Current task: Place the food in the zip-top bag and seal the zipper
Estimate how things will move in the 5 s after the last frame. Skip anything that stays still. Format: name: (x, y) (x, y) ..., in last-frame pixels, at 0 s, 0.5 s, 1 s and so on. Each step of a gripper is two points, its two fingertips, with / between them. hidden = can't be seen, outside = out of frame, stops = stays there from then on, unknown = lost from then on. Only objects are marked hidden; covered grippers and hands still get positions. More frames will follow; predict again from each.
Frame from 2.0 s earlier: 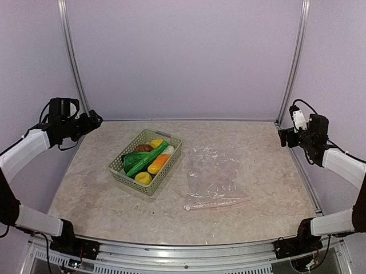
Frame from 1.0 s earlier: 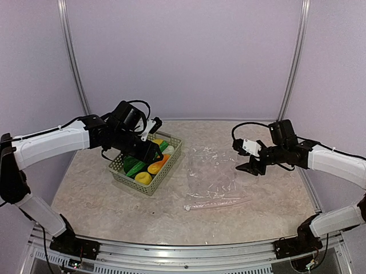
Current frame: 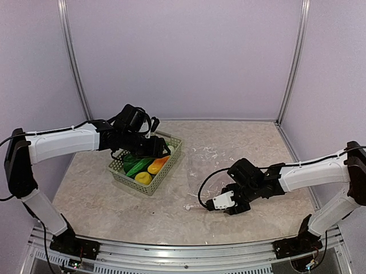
clear zip-top bag: (214, 178) (212, 173) (211, 170) (210, 170) (213, 161) (228, 130) (226, 132) (224, 133) (223, 135) (222, 135) (219, 131)
robot's left gripper: (156, 154)/(170, 153) (155, 155)/(168, 154) (159, 155)/(173, 154) (152, 158)/(166, 156) (151, 155)/(164, 152) (171, 144)/(184, 143) (206, 136)/(216, 133) (209, 135)/(215, 133) (213, 131)/(214, 131) (213, 128)/(213, 128) (214, 124)/(215, 124)
robot's right gripper: (225, 211)/(221, 199) (221, 195)/(220, 193) (219, 172)/(220, 158) (215, 188)/(213, 172) (214, 178)/(214, 177) (231, 131)/(231, 131) (230, 130)/(230, 130) (228, 131)/(228, 131) (229, 132)/(229, 132) (232, 129)/(241, 123) (226, 136)/(234, 127)

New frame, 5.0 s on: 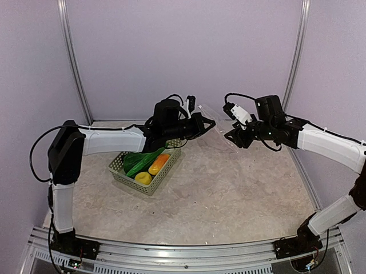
clear zip-top bag: (219, 131) (219, 130) (228, 124) (251, 119) (244, 140) (236, 152) (236, 151) (235, 149) (234, 140) (230, 136) (231, 140)
green cucumber: (148, 159) (148, 159) (148, 159) (148, 159) (148, 159) (148, 159) (148, 159) (151, 154) (163, 136) (192, 117) (225, 99)
robot's left gripper: (214, 124)/(214, 124) (216, 126)/(216, 126) (215, 138)/(215, 138) (181, 138)/(191, 133) (153, 151)/(166, 148) (154, 144)/(166, 144) (156, 146)/(167, 147) (160, 148)/(164, 149) (160, 117)/(165, 119) (196, 90)/(201, 92) (221, 78)/(226, 81)
robot's right gripper: (225, 136)/(233, 127) (228, 130)/(231, 126) (239, 108)/(240, 108) (268, 101)/(268, 101) (241, 141)/(242, 141) (237, 149)/(237, 149) (237, 149)/(237, 148) (237, 149)/(237, 149) (238, 140)/(238, 140) (233, 134)/(233, 134) (231, 135)/(231, 135)

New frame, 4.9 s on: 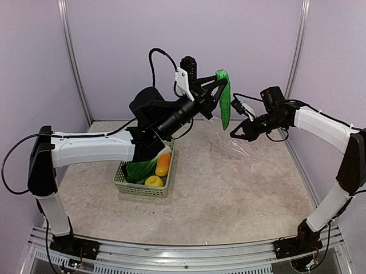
clear zip-top bag: (230, 140) (233, 140) (235, 143) (236, 145) (236, 142) (237, 129) (238, 126) (236, 126) (233, 128) (235, 122) (246, 126)
green cucumber: (224, 98) (228, 108) (226, 105) (225, 101) (227, 102) (233, 112) (235, 126) (238, 133) (235, 134) (233, 129) (251, 130)
robot's left gripper: (220, 77)/(225, 80) (224, 92)/(229, 96) (220, 94)/(225, 96) (217, 92)/(223, 93) (214, 86)/(220, 86) (224, 99)/(229, 99) (224, 121)/(243, 125) (214, 104)/(225, 98) (228, 120)/(238, 114) (228, 124)/(228, 123) (224, 117)/(236, 114)
robot's right gripper: (231, 135)/(231, 135) (234, 131)/(234, 131) (238, 123)/(238, 123) (239, 121)/(239, 121) (240, 122)/(240, 121) (242, 116)/(242, 116) (249, 112)/(249, 112) (250, 112)/(250, 111) (244, 114)/(244, 113) (245, 113)/(245, 113) (271, 93)/(271, 93)

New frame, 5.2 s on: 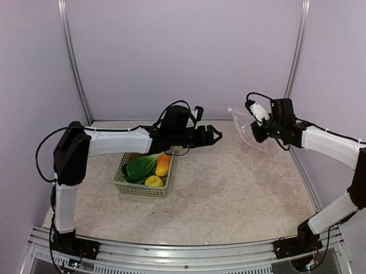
clear zip-top bag: (251, 130) (244, 144) (238, 154) stops
green cucumber: (261, 131) (253, 142) (247, 149) stops
orange-yellow mango: (163, 165) (163, 165) (163, 165) (163, 165) (163, 165) (162, 161) (158, 149) (162, 142) (173, 135) (188, 137) (202, 140)
robot's left gripper: (208, 138)/(221, 135) (148, 143)/(165, 138) (135, 155)/(149, 152) (151, 161)/(163, 158) (157, 166)/(170, 163) (159, 167)/(170, 164) (153, 151)/(164, 148) (152, 142)/(163, 139) (169, 135)/(180, 134) (196, 136)/(207, 135) (199, 140)/(209, 139)
robot's right gripper: (252, 125)/(252, 125) (236, 146)/(236, 146) (236, 148)/(236, 148) (239, 146)/(239, 146) stops

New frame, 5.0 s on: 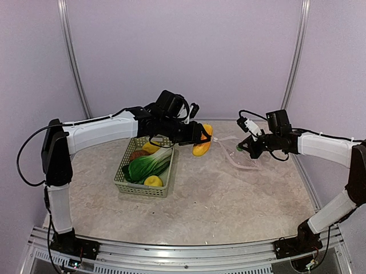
clear zip-top bag: (240, 152) (242, 148) (244, 143) (247, 138) (249, 143) (251, 146) (252, 149) (252, 152) (249, 150) (249, 144) (253, 143)
green cucumber: (248, 148) (249, 145) (250, 141) (252, 138) (255, 145) (256, 150) (256, 155) (255, 158) (251, 154) (254, 151) (258, 151)
orange-yellow mango: (202, 140) (211, 134) (227, 129) (239, 137) (235, 144) (232, 143) (228, 142) (225, 143) (206, 167) (170, 201) (169, 201)
robot's left gripper: (199, 141)/(209, 140) (207, 134)/(217, 132) (225, 129)/(233, 127) (234, 139)/(242, 134) (232, 147)/(239, 141) (231, 139)/(238, 133) (229, 134)/(235, 126) (221, 138)/(233, 128) (225, 126)/(237, 118) (202, 129)/(218, 128) (177, 187)/(194, 196)
robot's right gripper: (240, 146)/(240, 146) (242, 141)/(243, 141) (242, 134)/(242, 134) (246, 131)/(247, 131) (242, 133)/(242, 133) (242, 141)/(242, 141) (238, 139)/(238, 139) (238, 137)/(238, 137) (238, 132)/(238, 132) (240, 131)/(241, 131) (247, 135)/(248, 135)

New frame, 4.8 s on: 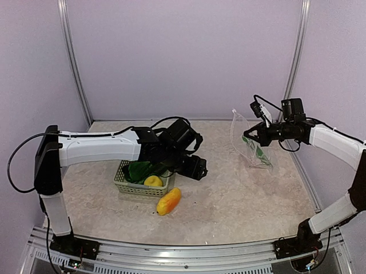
clear zip-top bag: (253, 144) (253, 143) (254, 143) (254, 142) (254, 141) (254, 139) (254, 137) (256, 144) (253, 147) (251, 146) (246, 150)
green cucumber: (257, 151) (259, 151) (259, 151) (259, 150) (259, 149) (257, 147) (255, 145) (258, 152) (256, 157) (254, 157) (246, 163)
orange-yellow mango: (169, 201) (169, 202) (169, 202) (183, 188) (203, 164) (220, 146) (236, 128) (240, 137) (239, 137) (239, 129) (240, 131)
robot's left gripper: (188, 169)/(206, 174) (161, 197)/(178, 207) (155, 200)/(172, 207) (166, 201)/(178, 207) (205, 145)/(217, 148) (231, 127)/(241, 126) (234, 134)/(242, 131) (239, 141)/(247, 137) (235, 145)/(242, 138) (239, 136)/(245, 127) (234, 136)/(246, 127)
robot's right gripper: (245, 134)/(245, 134) (249, 138)/(249, 138) (250, 138)/(250, 138) (252, 140)/(252, 139) (253, 135)/(253, 135) (254, 130)/(254, 130) (254, 130)/(254, 130) (254, 131)/(254, 131) (247, 139)/(247, 139) (242, 145)/(242, 145) (249, 124)/(249, 124)

